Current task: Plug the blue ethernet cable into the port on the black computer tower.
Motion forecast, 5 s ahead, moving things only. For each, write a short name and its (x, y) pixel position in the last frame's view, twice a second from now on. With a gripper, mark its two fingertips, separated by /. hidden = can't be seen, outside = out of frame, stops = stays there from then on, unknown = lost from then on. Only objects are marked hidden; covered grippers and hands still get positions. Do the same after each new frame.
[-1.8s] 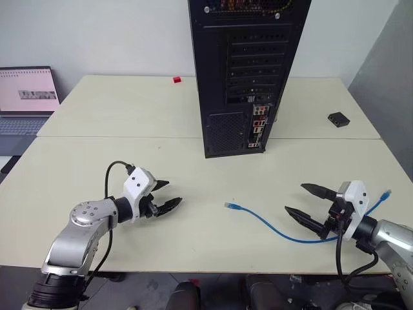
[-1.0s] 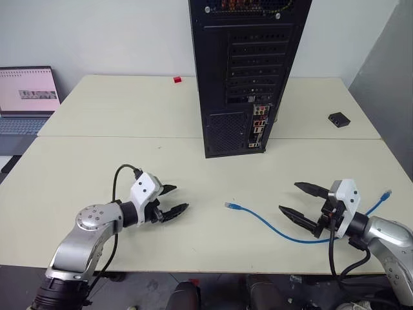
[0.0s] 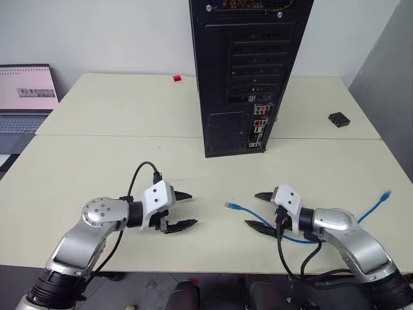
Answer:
blue ethernet cable: (312, 242) (312, 242) (308, 233) (304, 228) (303, 228) (303, 230) (304, 228) (304, 225) (305, 226) stops
left gripper: (193, 197)/(198, 221) (195, 200)/(200, 225) (209, 194)/(213, 217) (217, 192)/(221, 209) (219, 196)/(220, 204) (221, 197)/(221, 202) (224, 190)/(222, 197) (226, 183)/(224, 191) (227, 183)/(225, 190) (228, 183)/(226, 190) (227, 173)/(227, 191)
right gripper: (254, 195)/(245, 221) (245, 203)/(241, 216) (238, 200)/(237, 207) (233, 199)/(233, 202) (232, 199)/(231, 202) (233, 197)/(232, 207) (234, 190)/(229, 202) (235, 182)/(226, 197) (230, 183)/(226, 191) (229, 185)/(228, 189) (229, 186)/(229, 189)

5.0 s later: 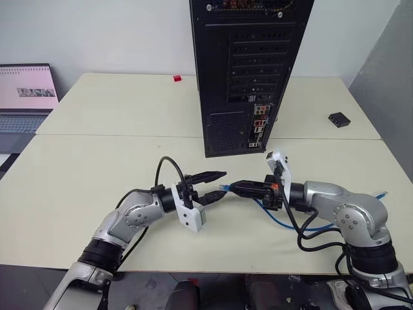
blue ethernet cable: (303, 229) (306, 217) (308, 207) (305, 205) (302, 203) (300, 202) (299, 202) (299, 202) (295, 201) (294, 201) (291, 200)
left gripper: (227, 173)/(227, 191) (214, 164)/(221, 179) (201, 157)/(214, 169) (202, 157)/(215, 169) (203, 156)/(216, 168) stops
right gripper: (229, 186)/(229, 189) (248, 159)/(246, 161) (264, 134)/(261, 135) (264, 130)/(261, 131) (264, 126)/(261, 127) (261, 126)/(257, 127) (259, 127)/(256, 128) (259, 127)/(255, 128) (255, 126)/(252, 127) (253, 126)/(250, 128) (251, 124)/(248, 125)

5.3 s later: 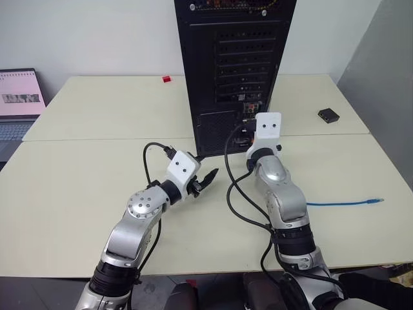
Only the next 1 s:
left gripper: (206, 156)/(219, 168) (198, 154)/(209, 167) (188, 152)/(197, 166)
right gripper: (250, 122)/(247, 123) (266, 127)/(254, 136) (287, 133)/(266, 151)

